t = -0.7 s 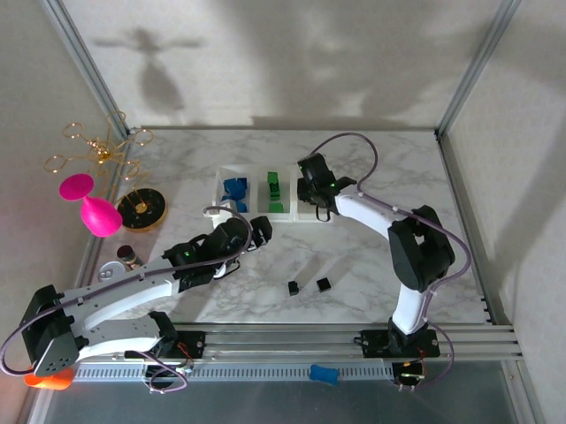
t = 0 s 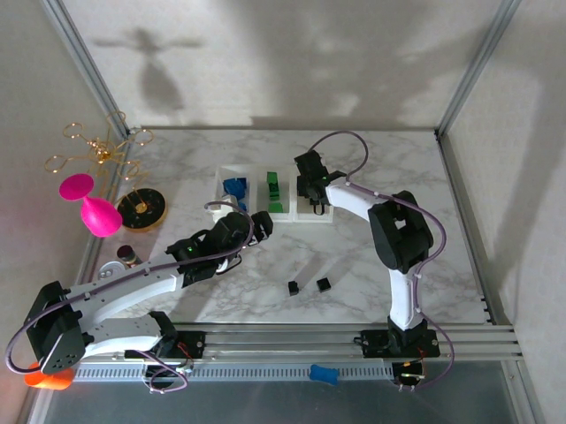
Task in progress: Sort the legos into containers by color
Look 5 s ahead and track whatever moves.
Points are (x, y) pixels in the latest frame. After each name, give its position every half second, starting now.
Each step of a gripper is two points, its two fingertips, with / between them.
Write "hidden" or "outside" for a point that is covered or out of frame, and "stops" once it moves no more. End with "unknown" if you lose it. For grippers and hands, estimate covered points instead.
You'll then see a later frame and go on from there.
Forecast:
black lego brick: (324, 284) (324, 284) (324, 284) (323, 284) (320, 281) (316, 278) (313, 254) (312, 220) hidden hidden (317, 200)
robot's left gripper: (235, 227)/(264, 216) (237, 228)/(266, 218) (239, 243)/(267, 235) (243, 254)/(271, 248) (240, 257)/(268, 250) (239, 256)/(267, 248) (239, 247)/(268, 239) (235, 231)/(264, 222) (234, 226)/(262, 215) (233, 225)/(261, 214) (222, 239)/(249, 228)
robot's right gripper: (304, 186)/(317, 186) (307, 178)/(322, 179) (316, 229)/(335, 228) (318, 276)/(339, 275) (315, 288)/(333, 286) (319, 287)/(330, 285) (310, 247)/(320, 246) (309, 197)/(319, 197) (305, 187)/(319, 187) (303, 179)/(319, 178) (300, 229)/(319, 226)

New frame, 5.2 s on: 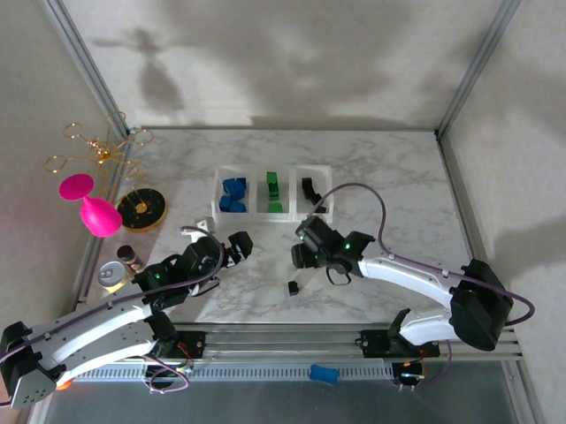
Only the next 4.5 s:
black lego brick: (293, 288) hidden hidden hidden hidden (302, 202) (302, 205) stops
robot's left gripper: (218, 247)/(245, 236) (214, 254)/(241, 242) (213, 255)/(240, 243) (214, 256)/(241, 244) (219, 240)/(247, 229) (224, 230)/(253, 218) (192, 216)/(223, 202) (144, 220)/(174, 204) (155, 213)/(185, 204) (156, 208)/(186, 199)
robot's right gripper: (298, 255)/(318, 252) (284, 290)/(305, 284) (285, 287)/(296, 284) (284, 281)/(291, 279) (298, 214)/(305, 214) (308, 188)/(318, 189) (324, 164)/(356, 168) (397, 214)/(425, 227) (383, 207)/(413, 213) (382, 203)/(412, 208)

